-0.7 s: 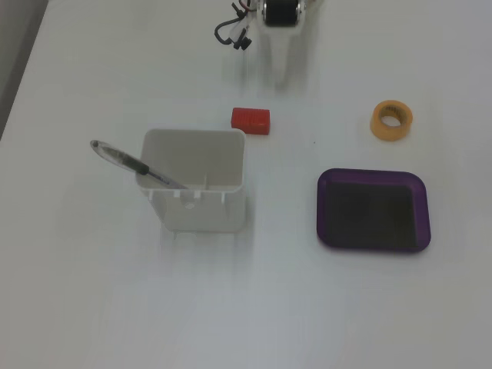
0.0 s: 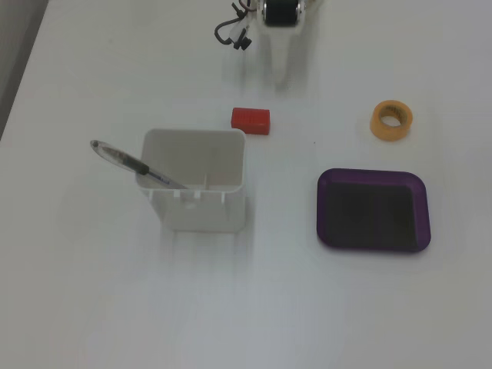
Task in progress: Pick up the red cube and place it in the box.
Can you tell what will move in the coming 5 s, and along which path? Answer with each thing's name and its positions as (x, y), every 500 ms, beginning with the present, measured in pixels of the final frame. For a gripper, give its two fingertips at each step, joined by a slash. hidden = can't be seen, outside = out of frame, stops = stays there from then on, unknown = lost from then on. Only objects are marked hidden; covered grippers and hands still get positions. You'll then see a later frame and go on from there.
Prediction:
red block: (251, 121) (251, 121) (251, 121) (251, 121) (251, 121) (251, 120) (259, 112) (333, 75) (365, 142) (381, 187) (382, 193)
gripper: (279, 72)/(279, 72) (275, 70)/(275, 70) (273, 61)/(276, 65) (272, 100)/(277, 119) (254, 112)/(255, 133) (253, 116)/(254, 130) (257, 110)/(257, 115) (335, 78)/(339, 82) (375, 148)/(380, 152) (386, 190)/(391, 194) (379, 177)/(392, 191)

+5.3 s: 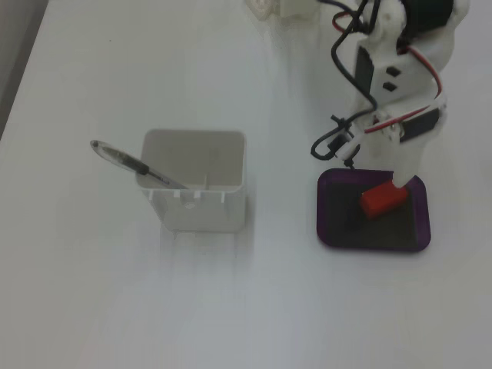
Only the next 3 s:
gripper: (381, 164)/(396, 179) (363, 107)/(377, 123) (305, 43)/(311, 54) (297, 48)/(299, 56) (294, 68)/(296, 77) (294, 70)/(295, 75) (296, 68)/(296, 68)

